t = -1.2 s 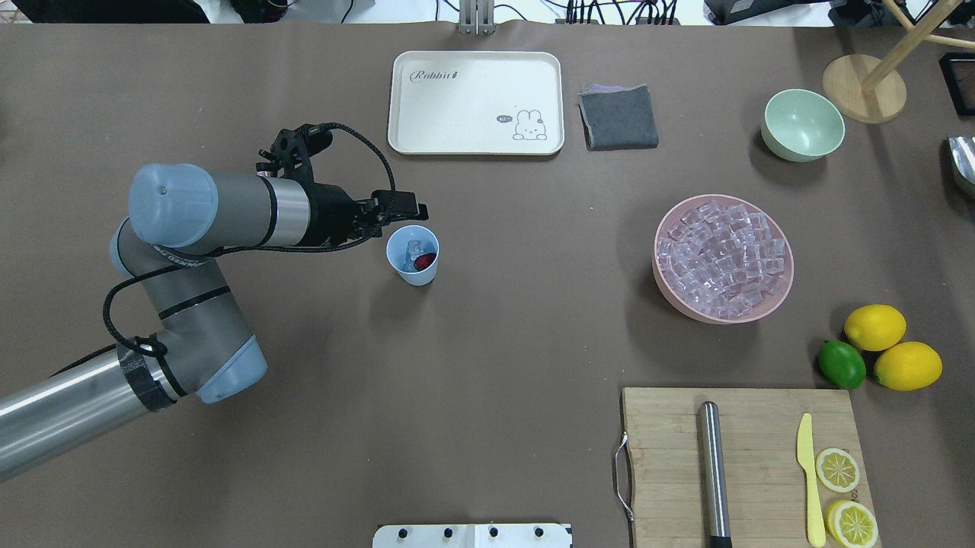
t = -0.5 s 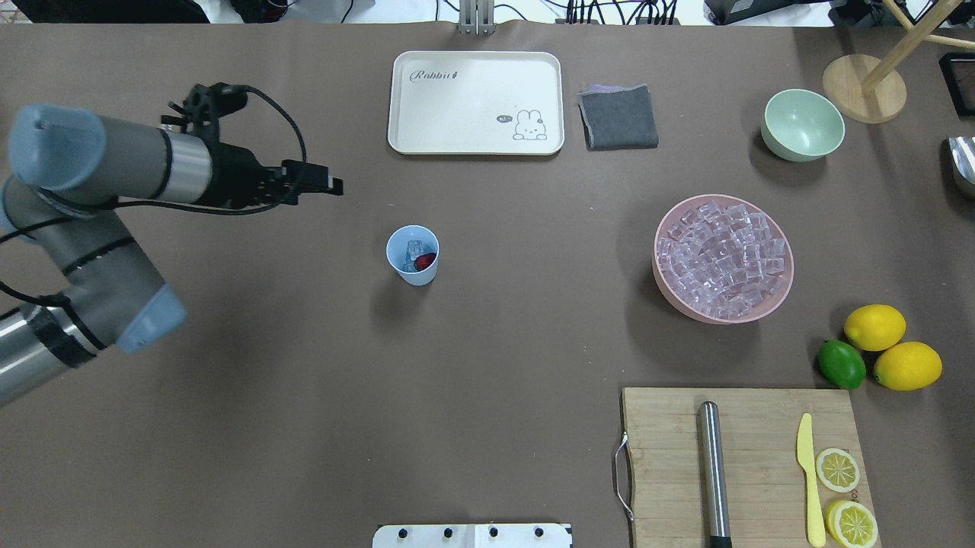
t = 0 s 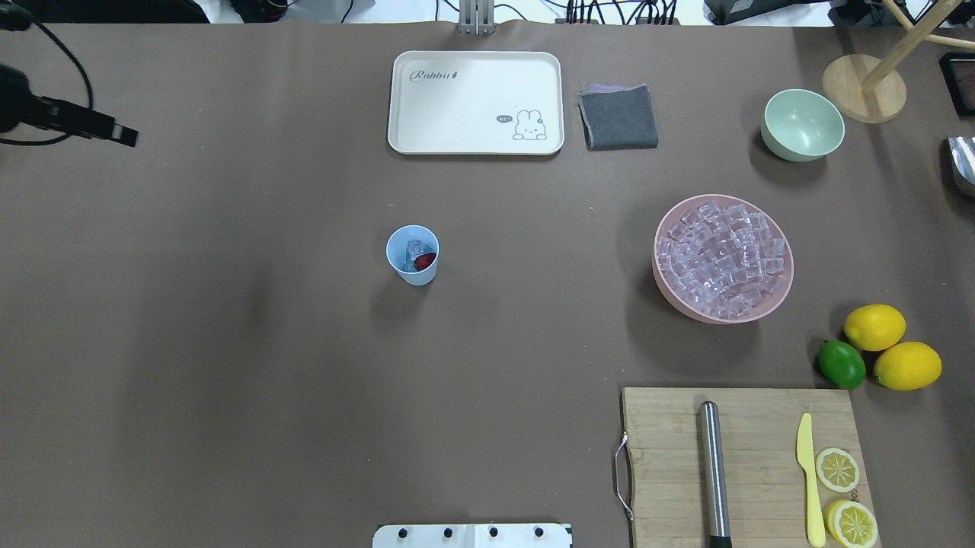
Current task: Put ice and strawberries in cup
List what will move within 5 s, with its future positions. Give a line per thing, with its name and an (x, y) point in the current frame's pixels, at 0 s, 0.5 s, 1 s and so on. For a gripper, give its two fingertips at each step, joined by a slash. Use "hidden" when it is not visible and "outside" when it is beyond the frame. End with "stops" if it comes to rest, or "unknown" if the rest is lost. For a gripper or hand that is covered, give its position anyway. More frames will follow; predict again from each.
robot's left gripper: (98, 133)/(141, 142) outside outside outside outside outside stops

